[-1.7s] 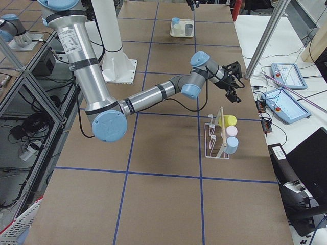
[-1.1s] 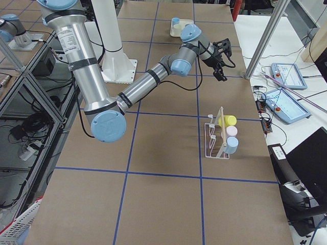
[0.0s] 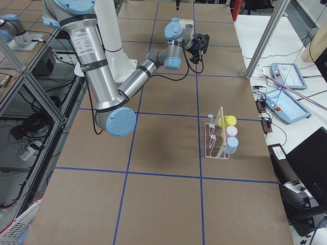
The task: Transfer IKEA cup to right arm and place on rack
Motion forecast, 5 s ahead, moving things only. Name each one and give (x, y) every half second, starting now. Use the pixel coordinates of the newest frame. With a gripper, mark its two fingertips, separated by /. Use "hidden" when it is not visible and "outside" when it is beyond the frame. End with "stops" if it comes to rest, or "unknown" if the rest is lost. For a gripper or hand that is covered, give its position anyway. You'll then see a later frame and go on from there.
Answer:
light blue cup: (176, 23) (176, 23) (176, 23) (176, 23) (176, 23) (177, 22) (179, 19) (188, 10) (196, 3) (200, 10) (204, 17)
robot's left gripper: (178, 6)/(178, 10) (177, 10)/(177, 14) (176, 13)/(175, 18) (177, 14)/(176, 19) (177, 16)/(177, 20) (178, 18)/(177, 20) (178, 16)/(178, 16) (185, 6)/(185, 6) outside outside (203, 13)/(203, 13)
robot's right gripper: (205, 46)/(201, 61) (202, 45)/(198, 60) (201, 45)/(198, 60) (201, 45)/(198, 60) (201, 46)/(198, 60) (201, 46)/(198, 61) (201, 46)/(198, 61) (201, 47)/(198, 62) (201, 46)/(198, 61) (200, 45)/(197, 59) (198, 44)/(195, 58)

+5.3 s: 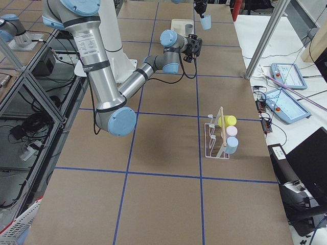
light blue cup: (206, 22) (202, 23) (198, 24) (194, 24) (193, 27) (192, 30) (192, 31) (191, 33) (190, 34) stops
robot's left gripper: (203, 20)/(203, 19) (200, 26)/(201, 26) (195, 29)/(195, 29) (189, 28)/(190, 27) (187, 30)/(187, 30) (186, 32)/(186, 32) (184, 34)/(184, 33) (184, 35)/(184, 35) stops
robot's right gripper: (197, 43)/(194, 58) (197, 38)/(193, 53) (195, 33)/(190, 47) (192, 30)/(188, 44) stops

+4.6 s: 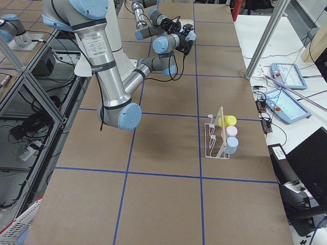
light blue cup: (189, 35) (189, 35) (190, 36) (192, 37) (199, 47) (208, 61) (217, 76) (219, 94) (222, 111) (224, 128) (221, 129)
robot's left gripper: (183, 37)/(183, 37) (182, 37)/(182, 37) (181, 39)/(184, 35) (178, 42)/(185, 29) (178, 42)/(185, 29) (181, 44)/(185, 32) (184, 47)/(187, 39) (189, 42)/(194, 37) (190, 40)/(194, 37) stops
robot's right gripper: (192, 29)/(187, 42) (192, 30)/(187, 43) (193, 32)/(188, 41) (194, 31)/(190, 41) (202, 35)/(198, 45) (210, 50)/(208, 61) (220, 71)/(219, 82) (227, 93)/(227, 104) (230, 114)/(231, 124) (225, 124)/(226, 134) (222, 126)/(223, 137)

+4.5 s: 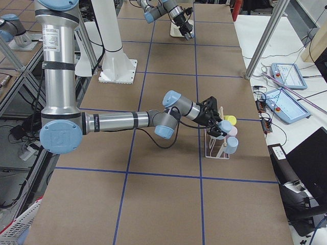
light blue cup: (224, 128) (221, 129) (219, 131) (219, 133) (218, 134) (215, 137) (213, 140) (211, 142) stops
robot's left gripper: (189, 39)/(193, 37) (189, 39)/(193, 37) (189, 39)/(193, 37) (188, 39)/(192, 37) (188, 39)/(192, 37) (188, 39)/(192, 37) (188, 39)/(192, 37) (188, 35)/(192, 33) (190, 22)/(194, 23) (189, 15)/(190, 18) (188, 15)/(188, 20)
robot's right gripper: (225, 124)/(226, 134) (222, 126)/(223, 137) (220, 126)/(221, 137) (220, 128)/(221, 138) (219, 131)/(220, 141) (218, 132)/(220, 143) (218, 128)/(220, 141) (216, 113)/(219, 127) (210, 95)/(212, 109) (207, 70)/(207, 85) (201, 56)/(199, 71)

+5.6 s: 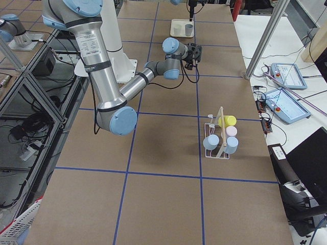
grey cup: (189, 30) (189, 30) (189, 30) (189, 30) (191, 26) (195, 21) (199, 17) (203, 21) (207, 25) (208, 25) (205, 25)
robot's left gripper: (191, 16)/(190, 21) (191, 19)/(192, 24) (191, 21)/(191, 25) (190, 22)/(190, 26) (189, 25)/(189, 25) (190, 20)/(190, 20) (199, 12)/(199, 12) (204, 13)/(204, 13) (205, 23)/(205, 23) (205, 26)/(205, 26) (199, 28)/(199, 28)
robot's right gripper: (196, 52)/(194, 66) (196, 51)/(194, 65) (196, 52)/(194, 65) (196, 52)/(193, 66) (196, 52)/(193, 66) (196, 52)/(194, 65) (196, 51)/(194, 64) (196, 49)/(193, 63) (196, 43)/(192, 57) (195, 37)/(191, 51) (195, 33)/(189, 47)

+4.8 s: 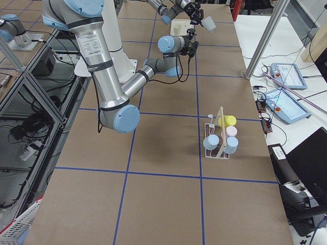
grey cup: (208, 24) (201, 26) (196, 29) (194, 33) (192, 36) (191, 38) (190, 38) stops
robot's left gripper: (204, 26)/(204, 26) (195, 29)/(195, 29) (190, 32)/(190, 32) (188, 36)/(188, 35) (186, 38)/(186, 38) (184, 40)/(184, 39) (183, 40)/(183, 40) stops

